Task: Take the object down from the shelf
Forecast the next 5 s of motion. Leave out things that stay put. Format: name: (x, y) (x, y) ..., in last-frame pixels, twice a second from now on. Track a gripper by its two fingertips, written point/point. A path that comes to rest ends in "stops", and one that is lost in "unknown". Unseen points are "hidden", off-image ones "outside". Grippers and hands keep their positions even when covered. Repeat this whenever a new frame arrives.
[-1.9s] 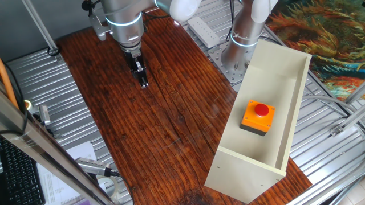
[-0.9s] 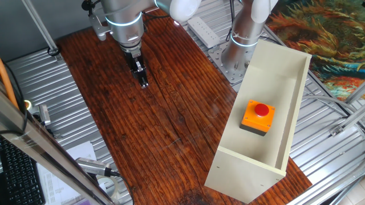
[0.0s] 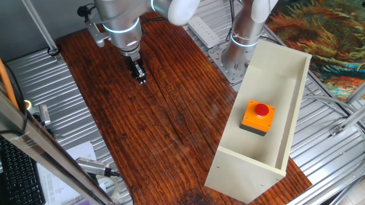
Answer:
gripper: (141, 84)/(136, 75) (139, 80)/(138, 79) (139, 79)/(139, 79) (139, 80)/(139, 80) (139, 79)/(139, 79) (139, 79)/(139, 79) (139, 79)/(139, 79) (139, 81)/(139, 81) (142, 86)/(142, 86) stops

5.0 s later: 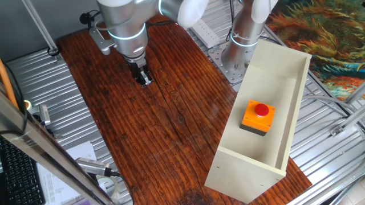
gripper: (143, 86)/(143, 86) (143, 85)/(143, 85) (147, 90)/(147, 90) (156, 95)/(156, 95) (156, 95)/(156, 95) (161, 100)/(161, 100) (168, 106)/(168, 106) (169, 108)/(169, 108) (170, 109)/(170, 109) (172, 109)/(169, 110) (182, 115)/(180, 116)

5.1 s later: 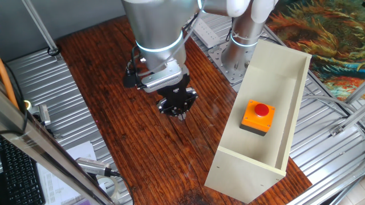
gripper: (182, 116)/(182, 116) (188, 113)/(187, 113) (196, 112)/(190, 112) (198, 112)/(191, 111) (211, 123)/(198, 120) (224, 133)/(212, 129) (226, 133)/(214, 129) (227, 133)/(214, 128) (241, 142)/(222, 135) (247, 137)/(229, 130) (252, 139)/(229, 130)

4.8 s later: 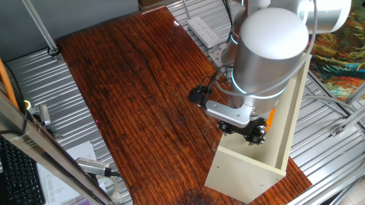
gripper: (248, 139)/(229, 132) (253, 139)/(227, 130) (253, 140)/(228, 130) (253, 139)/(227, 130) (262, 141)/(237, 131) (264, 138)/(238, 129) (267, 134)/(240, 126) (269, 135)/(242, 127) (272, 133)/(240, 123) (271, 130)/(243, 123) (274, 129)/(243, 121)

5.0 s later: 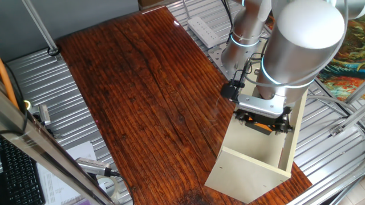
gripper: (276, 129)/(243, 120) (275, 125)/(242, 116) (277, 122)/(244, 114) (279, 120)/(246, 112) (276, 117)/(249, 111) (277, 117)/(248, 110) (276, 116)/(249, 110) (277, 116)/(248, 109) (281, 114)/(248, 107) (281, 114)/(249, 106) (277, 112)/(251, 106)

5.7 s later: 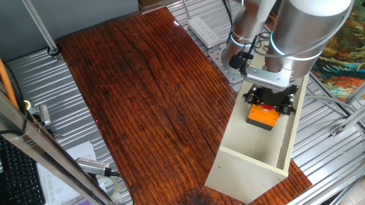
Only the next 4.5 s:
orange box with red button: (264, 113) (259, 110) (244, 106) (228, 102) (216, 99) (209, 97) (207, 97) (199, 92) (188, 86) (182, 87)
gripper: (278, 112)/(252, 105) (274, 108)/(248, 101) (262, 104)/(236, 96) (241, 97)/(216, 90) (226, 95)/(202, 89) (220, 96)/(197, 88) (220, 96)/(199, 85) (210, 92)/(190, 80) (197, 87)/(177, 77) (193, 88)/(173, 78)

